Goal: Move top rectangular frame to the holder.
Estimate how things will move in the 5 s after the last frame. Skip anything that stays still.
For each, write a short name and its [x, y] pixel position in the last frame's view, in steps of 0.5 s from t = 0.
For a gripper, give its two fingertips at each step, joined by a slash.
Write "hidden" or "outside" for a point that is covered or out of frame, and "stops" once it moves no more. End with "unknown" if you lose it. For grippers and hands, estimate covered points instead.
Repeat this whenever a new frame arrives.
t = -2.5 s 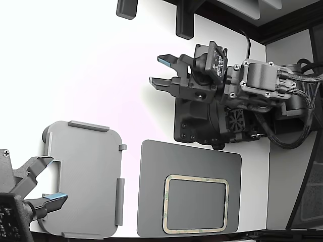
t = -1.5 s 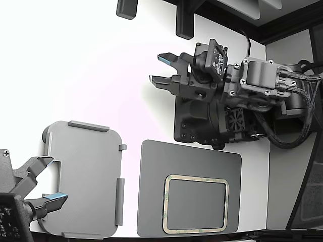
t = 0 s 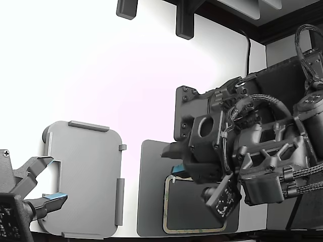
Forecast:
thin rectangular frame with tan adhesive backing: [196, 205] [196, 205] [196, 205] [196, 205] [196, 205] [196, 205] [196, 205] [198, 206] [186, 210] [174, 214] [157, 214]
right gripper: [161, 155]/[172, 176] [166, 183]/[181, 197] [168, 200]/[185, 209] [168, 210]/[185, 216] [162, 214]/[178, 218] [159, 211]/[175, 214] [160, 210]/[174, 212] [165, 210]/[169, 211] [159, 195]/[163, 197] [152, 180]/[156, 183] [142, 164]/[145, 168]

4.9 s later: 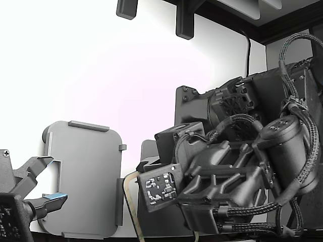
thin rectangular frame with tan adhesive backing: [165, 217] [125, 203] [102, 186] [97, 184] [91, 182] [86, 179] stops
right gripper: [147, 168]/[151, 171] [119, 148]/[120, 153] [100, 131]/[100, 135] [96, 129]/[96, 134] [91, 128]/[91, 132] [86, 126]/[86, 131] [86, 127]/[86, 131] [86, 128]/[86, 132] [87, 129]/[87, 133] [87, 129]/[87, 133] [86, 127]/[86, 137]

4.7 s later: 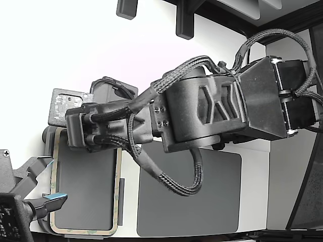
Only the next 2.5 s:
right gripper: [87, 129]/[87, 134] [90, 116]/[88, 129] [114, 68]/[106, 86] [150, 43]/[142, 68] [154, 52]/[146, 75] [156, 58]/[149, 80]

